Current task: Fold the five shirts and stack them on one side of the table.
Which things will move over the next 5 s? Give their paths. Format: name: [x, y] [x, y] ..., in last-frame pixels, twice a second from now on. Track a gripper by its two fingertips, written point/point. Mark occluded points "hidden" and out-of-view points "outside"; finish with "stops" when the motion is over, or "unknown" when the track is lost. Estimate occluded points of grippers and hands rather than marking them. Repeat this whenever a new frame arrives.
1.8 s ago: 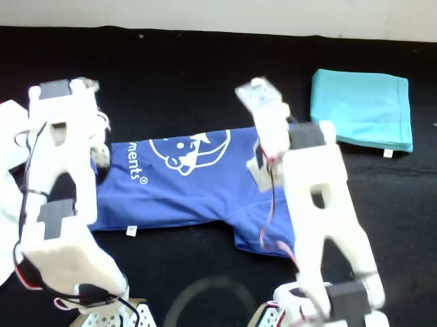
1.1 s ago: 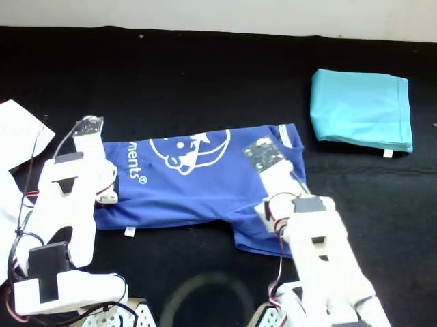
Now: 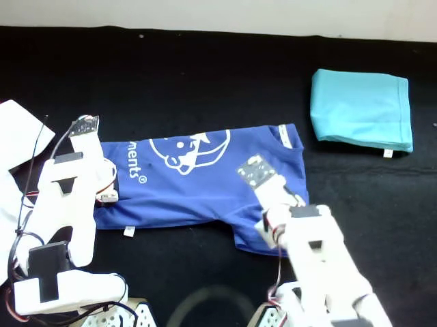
right gripper: [279, 234]/[286, 232] [288, 213]/[295, 211] [270, 242]/[277, 238] [268, 237]/[275, 234] [267, 233]/[274, 229] [267, 229]/[274, 225] [270, 228]/[277, 224] [278, 219]/[284, 217] [292, 199]/[298, 197] [302, 181]/[309, 180] [313, 180]/[320, 178]

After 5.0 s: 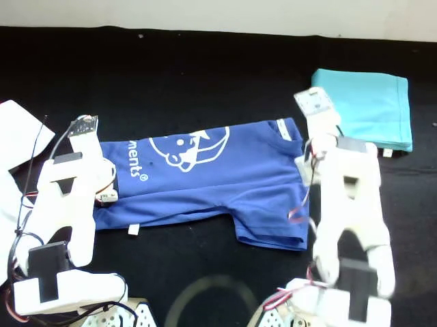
blue printed T-shirt: [203, 179] [203, 179] [203, 179] [203, 179] [200, 176] [195, 173] [191, 169] [191, 169] [191, 170] stops
right gripper: [313, 180]/[320, 178] [281, 243]/[288, 239] [269, 258]/[290, 245] [279, 250]/[287, 245] [277, 222]/[283, 218] [273, 188]/[279, 185] [270, 153]/[276, 151] [258, 149]/[265, 146] [245, 153]/[252, 150] [232, 157]/[240, 153] [228, 182]/[236, 178]

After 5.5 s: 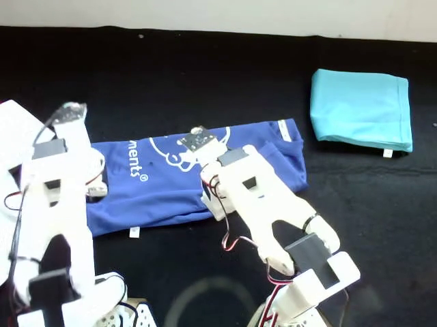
blue printed T-shirt: [192, 174] [191, 174] [187, 175] [181, 176] [159, 178] [165, 178] [189, 172] [202, 168] [203, 168] [205, 166] [206, 163]
left gripper: [94, 202]/[85, 200] [100, 187]/[77, 192] [97, 182]/[76, 187] [88, 184]/[79, 186] [64, 169]/[58, 171] [113, 164]/[107, 163] [198, 153]/[192, 149] [233, 146]/[228, 142] [246, 150]/[228, 139] [228, 161]/[213, 152] [203, 174]/[195, 169]
right gripper: [225, 208]/[231, 204] [242, 190]/[249, 186] [264, 178]/[271, 176] [289, 172]/[296, 169] [311, 212]/[318, 211] [322, 240]/[330, 240] [324, 244]/[332, 245] stops

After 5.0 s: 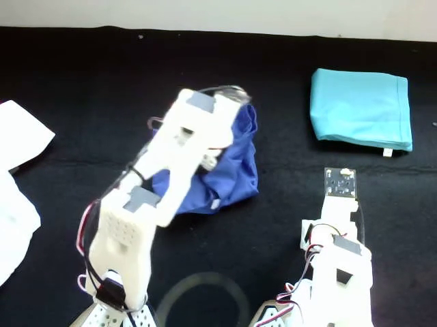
left gripper: [203, 174]/[195, 169] [213, 169]/[205, 164] [222, 164]/[215, 160] [247, 178]/[241, 173] [252, 186]/[246, 181] [243, 181]/[237, 176] [224, 170]/[217, 166] [185, 158]/[178, 156] [171, 154]/[164, 151] [168, 153]/[161, 151] [163, 152]/[156, 151]
right gripper: [324, 244]/[332, 245] [324, 244]/[332, 245] [324, 244]/[332, 245] [324, 244]/[332, 245] [324, 244]/[332, 245] [324, 244]/[332, 245] [326, 236]/[334, 237] [315, 221]/[322, 221] [291, 206]/[299, 206] [285, 189]/[293, 188] [271, 184]/[278, 183]

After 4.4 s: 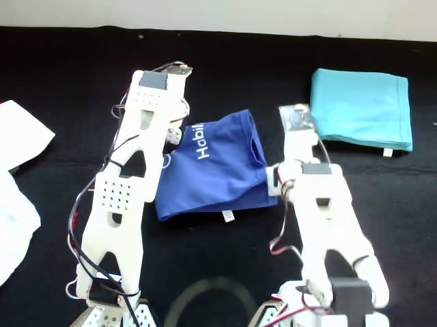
blue printed T-shirt: [210, 167] [208, 167] [206, 167] [204, 167] stops
left gripper: [169, 153]/[162, 151] [164, 152]/[157, 151] [159, 152]/[152, 151] [154, 152]/[148, 150] stops
right gripper: [288, 190]/[296, 189] [274, 185]/[281, 184] [259, 180]/[267, 179] [244, 175]/[252, 173] [227, 170]/[234, 167] [214, 173]/[221, 170] [250, 175]/[257, 172] [242, 168]/[249, 165] [233, 170]/[240, 167] [244, 156]/[251, 154] [236, 162]/[243, 160]

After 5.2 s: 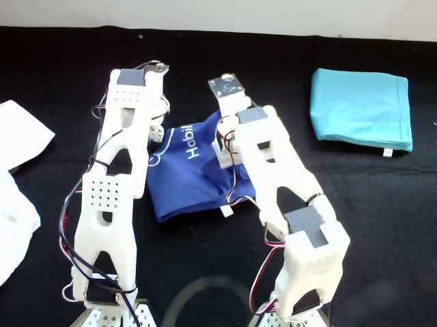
left gripper: [152, 151]/[145, 150] [152, 151]/[145, 150] [152, 151]/[145, 150] [152, 151]/[145, 150] [152, 151]/[145, 150] [152, 151]/[145, 150] [152, 151]/[145, 150] [152, 151]/[145, 150] [152, 150]/[145, 149] [149, 154]/[142, 152] [146, 160]/[138, 158]
right gripper: [233, 165]/[240, 162] [233, 165]/[240, 162] [233, 165]/[240, 162] [247, 154]/[254, 151] [255, 147]/[262, 145] [262, 133]/[268, 131] [248, 138]/[255, 136] [254, 133]/[261, 131] [266, 134]/[273, 132] [274, 151]/[281, 150] [280, 175]/[287, 173]

